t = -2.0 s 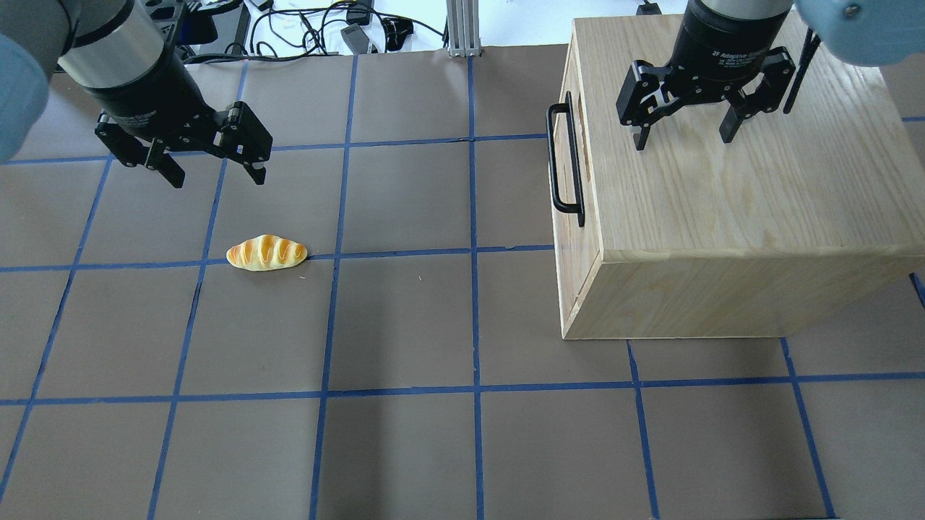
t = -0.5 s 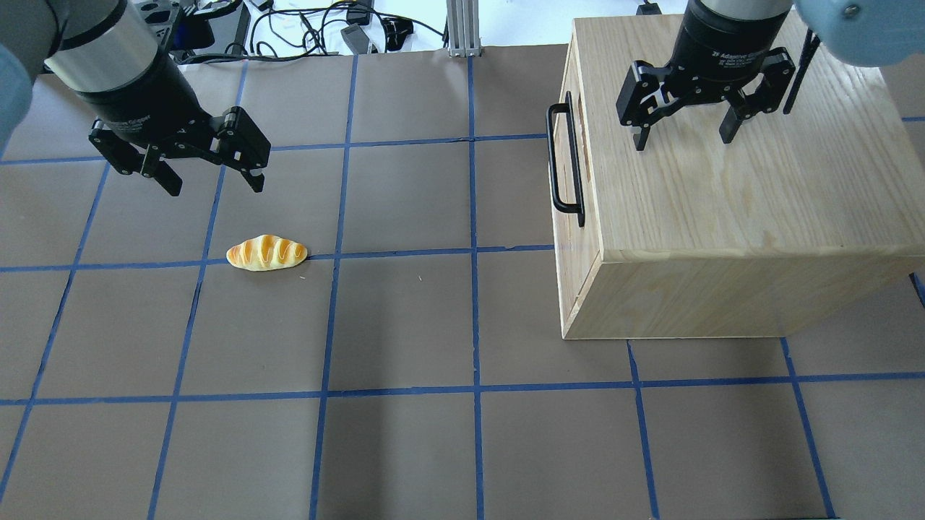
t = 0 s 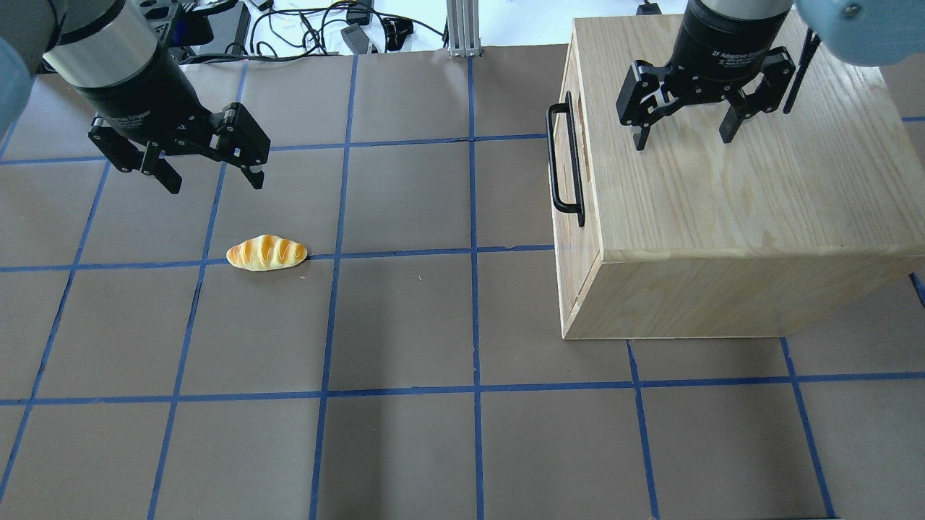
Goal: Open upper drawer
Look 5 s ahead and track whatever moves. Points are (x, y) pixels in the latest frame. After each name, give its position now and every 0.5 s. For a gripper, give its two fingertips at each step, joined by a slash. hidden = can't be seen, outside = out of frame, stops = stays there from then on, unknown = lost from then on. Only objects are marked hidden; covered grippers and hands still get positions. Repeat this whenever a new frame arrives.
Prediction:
robot's left gripper: (184, 188)/(260, 183) (204, 171)/(278, 167) (256, 161)/(326, 154) (344, 154)/(411, 144) (423, 159)/(487, 143) (470, 165)/(533, 150) (490, 165)/(553, 150) (500, 171)/(563, 157) (501, 174)/(563, 161) stops

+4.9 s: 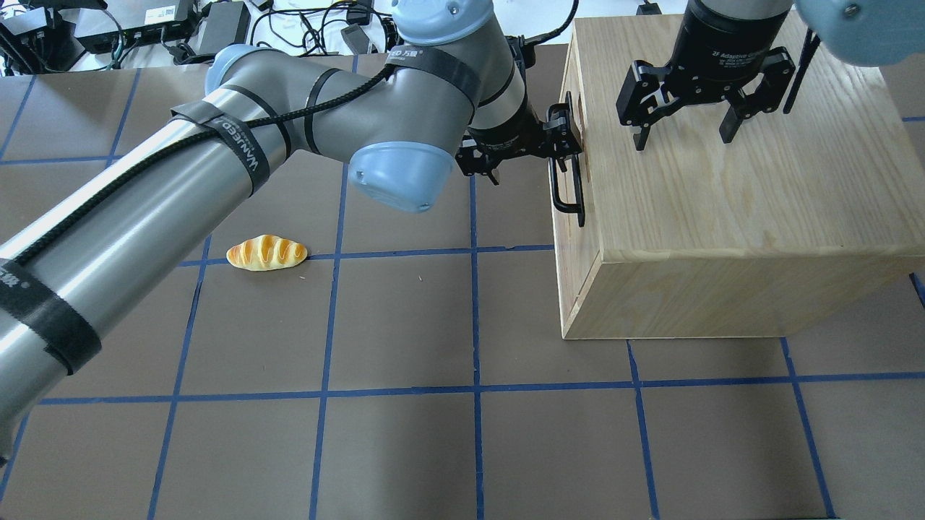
upper wooden drawer with black handle: (708, 163) (702, 163) (694, 163) (685, 164) (676, 165) (650, 165) (636, 165) (617, 166) (602, 166) (588, 166) (579, 166)
robot's left gripper: (499, 178)/(560, 166) (490, 177)/(551, 167) (482, 171)/(544, 160) (474, 169)/(535, 159) (460, 168)/(521, 158) (440, 164)/(501, 153) (425, 159)/(485, 149) (408, 153)/(468, 146) (393, 152)/(453, 147) (378, 152)/(438, 147) (365, 153)/(425, 149)

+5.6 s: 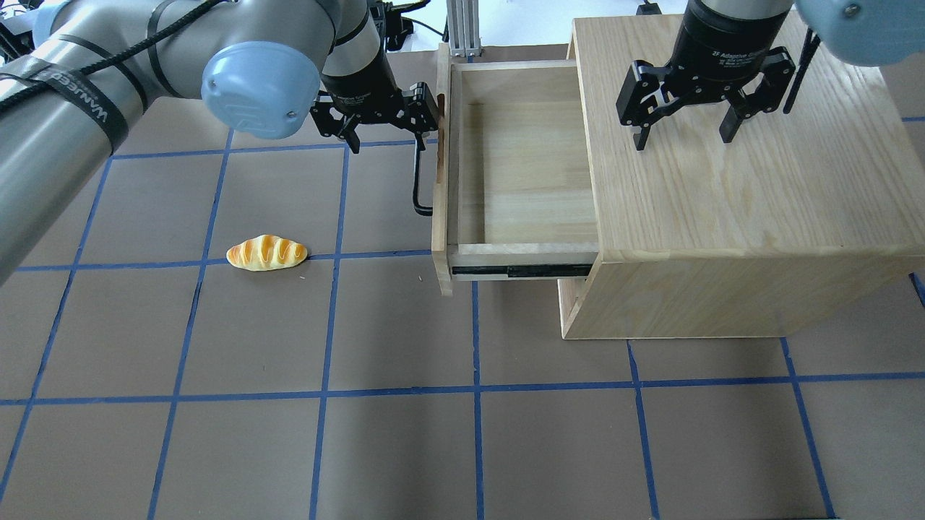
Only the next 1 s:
robot's left gripper: (359, 148)/(420, 145) (337, 140)/(404, 136) (234, 118)/(306, 109)

